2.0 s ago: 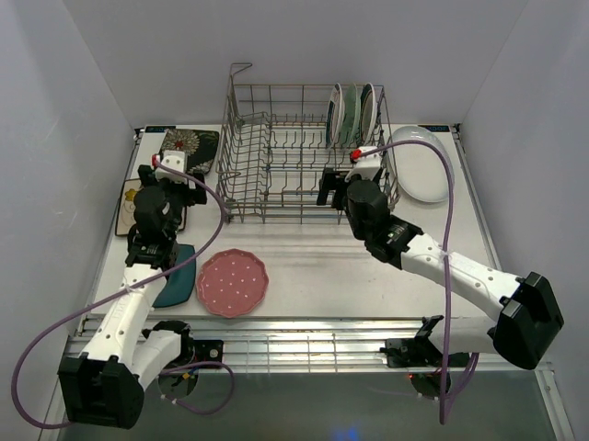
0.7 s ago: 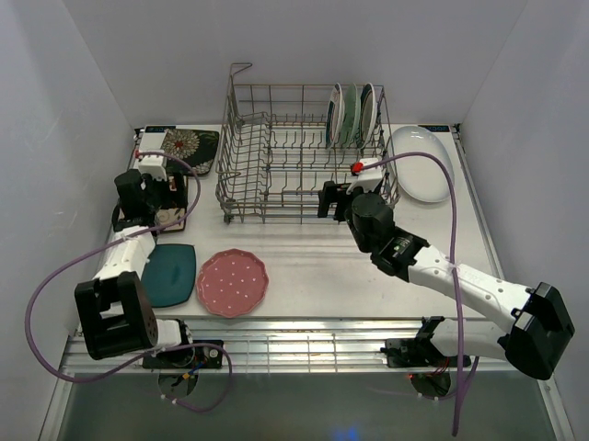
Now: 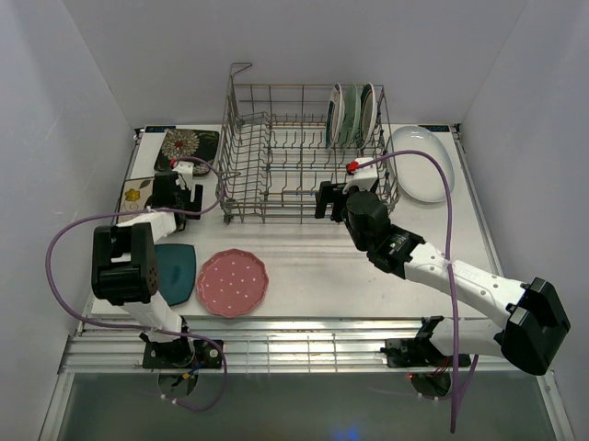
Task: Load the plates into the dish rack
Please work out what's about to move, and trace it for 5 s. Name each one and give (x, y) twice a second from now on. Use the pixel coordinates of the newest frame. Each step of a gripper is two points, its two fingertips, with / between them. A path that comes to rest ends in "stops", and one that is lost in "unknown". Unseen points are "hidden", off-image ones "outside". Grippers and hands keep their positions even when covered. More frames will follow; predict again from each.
cream square floral plate: (152, 206) (151, 206) (149, 205) (148, 205) (145, 205) (143, 205) (142, 204) (143, 203) (142, 205) (150, 196) (158, 187)
robot's left gripper: (165, 205)/(192, 209) (161, 204)/(185, 209) (165, 200)/(184, 205) (165, 203)/(182, 208) (171, 205)/(179, 207) (173, 208)/(176, 210) (170, 205)/(172, 206) (166, 199)/(168, 199) (161, 203)/(163, 203) (160, 190)/(161, 191) (153, 171)/(154, 172)

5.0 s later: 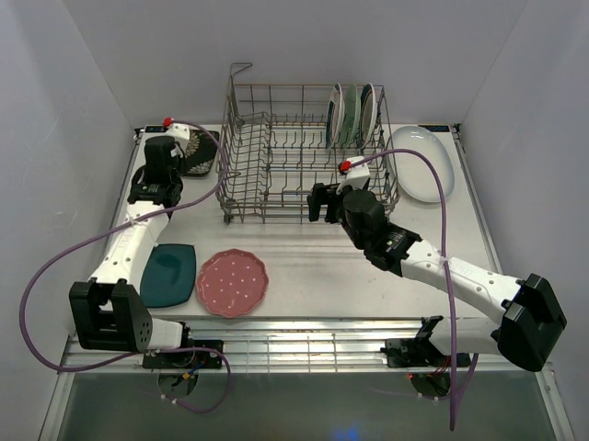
cream square floral plate: (158, 186) (153, 166) (151, 151) (155, 150) (163, 154) (170, 164) (172, 170) (173, 173) (174, 177) stops
robot's left gripper: (152, 169)/(154, 170) (146, 150)/(148, 150) (139, 120)/(141, 120) (148, 108)/(150, 108) (156, 117)/(158, 117) (161, 130)/(163, 130) (160, 136)/(162, 135) (163, 139)/(165, 139) (162, 141)/(164, 140) stops
robot's right gripper: (308, 197)/(338, 191) (308, 196)/(338, 190) (303, 198)/(331, 190) (273, 212)/(298, 196) (214, 223)/(235, 199) (180, 214)/(201, 189) (163, 205)/(185, 182) (159, 198)/(183, 178) (157, 192)/(184, 173) (159, 185)/(188, 168) (163, 186)/(187, 173)

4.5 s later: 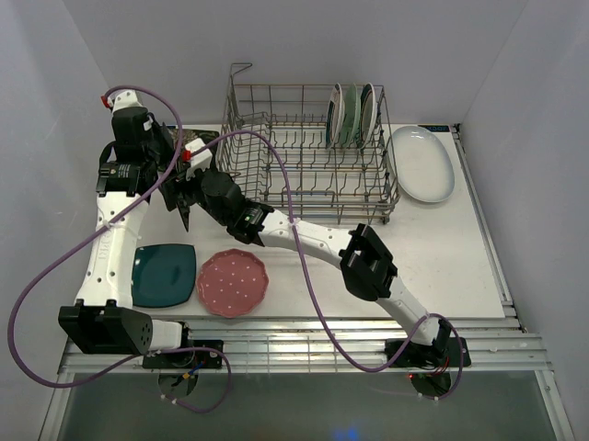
cream square floral plate: (176, 178) (176, 179) (177, 179) (178, 183) (183, 192) (185, 185) (186, 175) (184, 165) (189, 136) (221, 100) (260, 67)
robot's left gripper: (163, 145)/(164, 144) (161, 144)/(162, 144) (156, 141)/(158, 140) (159, 145)/(162, 143) (132, 122)/(153, 110) (126, 127)/(156, 111) (108, 124)/(143, 106) (111, 145)/(147, 129) (107, 155)/(143, 139) (109, 158)/(145, 142) (121, 162)/(156, 149)
robot's right gripper: (159, 185)/(188, 168) (163, 186)/(186, 173) (168, 188)/(180, 181) (176, 189)/(184, 185) (194, 186)/(195, 185) (197, 179)/(198, 178) (196, 166)/(197, 165) (195, 160)/(196, 160) (199, 124)/(201, 124) (226, 90)/(228, 90) (273, 64)/(274, 64)

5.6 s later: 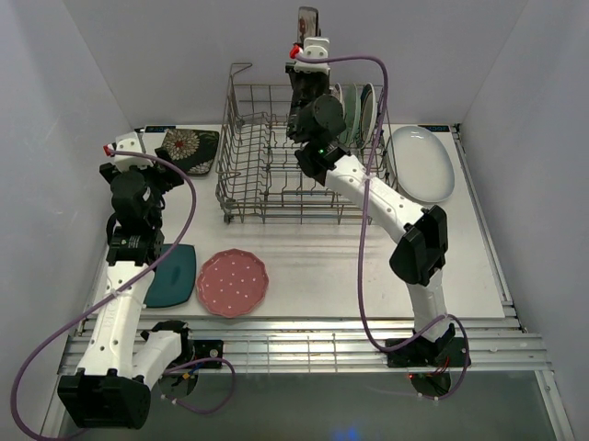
cream square floral plate: (308, 53) (320, 76) (327, 92) (326, 100) (325, 108) (326, 111) (326, 112) (327, 112) (327, 113) (328, 115) (329, 117)
robot's right gripper: (319, 46)/(321, 46) (331, 62)/(332, 62) (336, 69)/(338, 69) (333, 79)/(335, 79) (333, 87)/(334, 87) (333, 90)/(334, 90) (334, 89)/(335, 89) (336, 87)/(337, 87) (336, 91)/(337, 91) (339, 94)/(340, 94) (338, 99)/(339, 99)

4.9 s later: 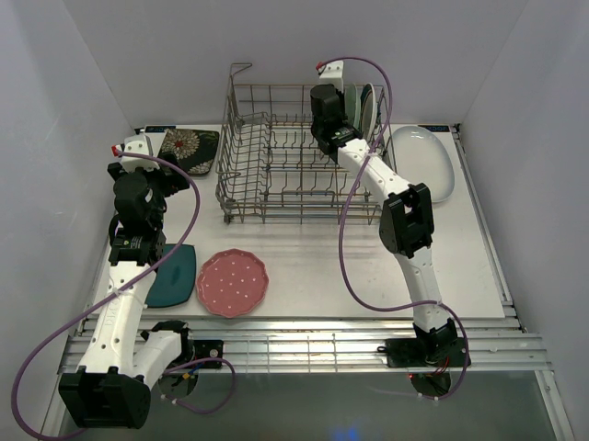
robot's right gripper: (338, 99)/(339, 99) (337, 96)/(341, 96) (339, 84)/(348, 85) (331, 83)/(345, 84) (327, 67)/(348, 69) (326, 103)/(345, 105) (324, 121)/(339, 122) (323, 125)/(337, 126) (327, 132)/(336, 133) (335, 133)/(337, 133) (335, 129)/(336, 129)

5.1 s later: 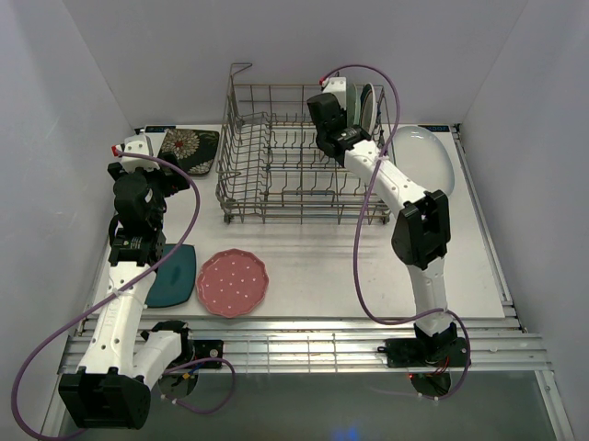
robot's right gripper: (335, 128)/(336, 128) (335, 124)/(336, 124) (335, 122)/(337, 122) (336, 119)/(337, 119) (336, 119)/(337, 119) (333, 114)/(334, 114) (330, 114)/(331, 114) (329, 112)/(330, 112) (327, 111)/(328, 111) (327, 110)/(328, 110) (323, 110)/(335, 109)

